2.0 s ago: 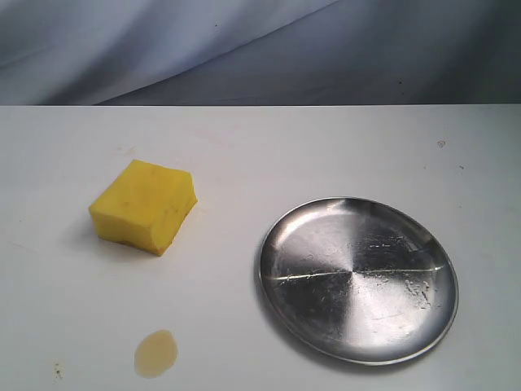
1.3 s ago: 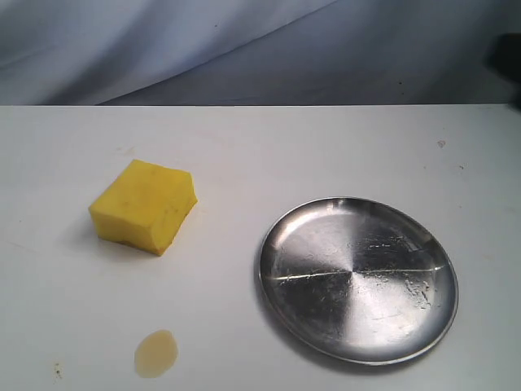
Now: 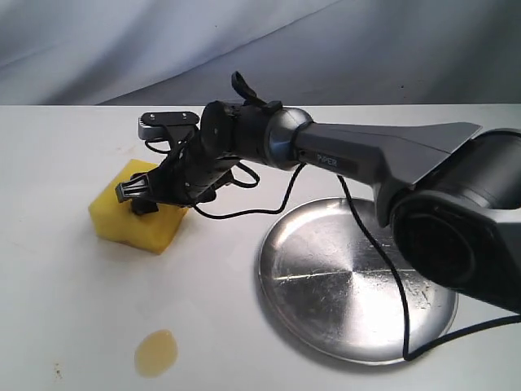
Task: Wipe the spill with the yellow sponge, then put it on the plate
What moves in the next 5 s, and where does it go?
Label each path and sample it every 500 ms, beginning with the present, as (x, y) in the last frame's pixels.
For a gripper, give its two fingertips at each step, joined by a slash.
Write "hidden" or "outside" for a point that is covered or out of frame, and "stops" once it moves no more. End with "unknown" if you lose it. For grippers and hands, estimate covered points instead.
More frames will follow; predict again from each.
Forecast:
yellow sponge: (143, 206) (164, 250) (174, 319) (169, 341) (180, 320) (175, 335) (98, 338) (155, 290) (174, 322) (143, 332) (150, 257)
robot's right gripper: (134, 209)/(176, 202) (161, 222)/(171, 218) (196, 339)/(205, 330) (139, 339)/(147, 332) (156, 293)/(163, 288) (199, 335)/(206, 328) (86, 351)/(93, 343) (175, 273)/(181, 268) (217, 320)/(223, 314) (110, 364)/(117, 356) (200, 259)/(206, 255)

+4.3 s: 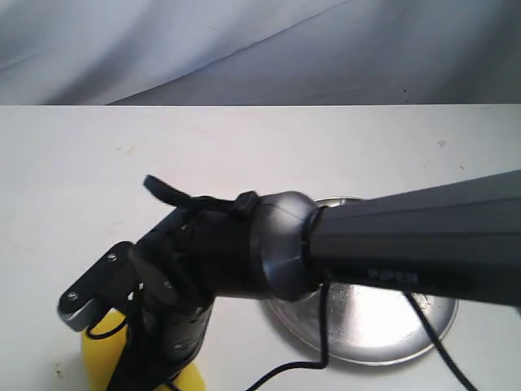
yellow sponge: (141, 367) (146, 279) (155, 225) (165, 171) (282, 190) (342, 238) (354, 255) (359, 257) stops
robot's right gripper: (156, 375)/(162, 367) (148, 276)/(154, 271) (158, 329)/(163, 322) (145, 175)/(152, 171) (307, 185)/(313, 182) (352, 235)/(364, 231) (337, 225)/(382, 207) (405, 189)/(414, 188) (510, 201)/(510, 201) outside outside

